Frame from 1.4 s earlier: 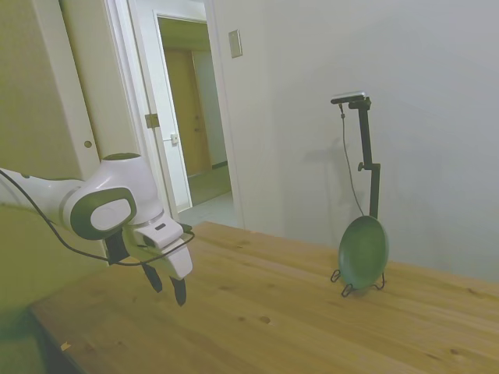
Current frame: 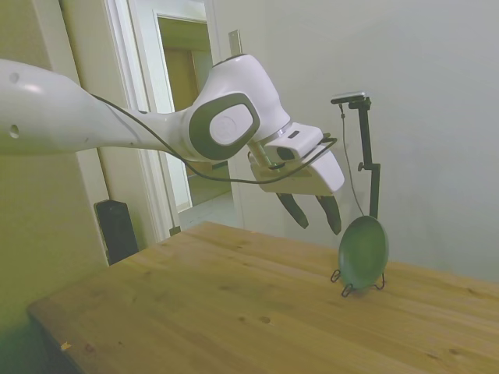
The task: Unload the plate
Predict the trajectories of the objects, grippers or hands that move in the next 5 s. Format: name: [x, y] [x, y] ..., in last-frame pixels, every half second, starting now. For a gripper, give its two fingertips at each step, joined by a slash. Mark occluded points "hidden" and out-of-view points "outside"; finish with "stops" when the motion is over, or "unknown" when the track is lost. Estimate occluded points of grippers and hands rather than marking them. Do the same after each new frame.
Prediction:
green plate: [363, 252] [363, 252] [363, 252] [363, 252] [363, 252] [363, 252] [366, 251] [369, 249] [357, 235] [324, 202] [278, 207]
gripper: [338, 229]/[308, 224] [367, 231]/[335, 226] [395, 227]/[362, 225] [402, 230]/[370, 229] [403, 224]/[371, 228] [410, 227]/[377, 233] [410, 229]/[381, 235] [401, 235]/[388, 237] [394, 229]/[393, 229] [356, 190]/[356, 190] [301, 200]/[301, 200]

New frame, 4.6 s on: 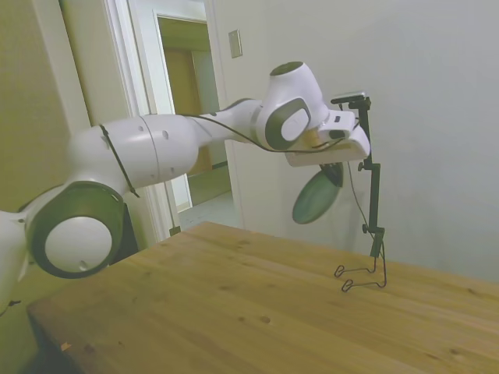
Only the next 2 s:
green plate: [317, 196] [273, 218] [257, 269] [259, 295] [260, 297]
gripper: [341, 184]/[341, 184] [292, 214]/[292, 214] [286, 284]/[286, 284] [288, 302]/[288, 302] [294, 291]/[286, 286]

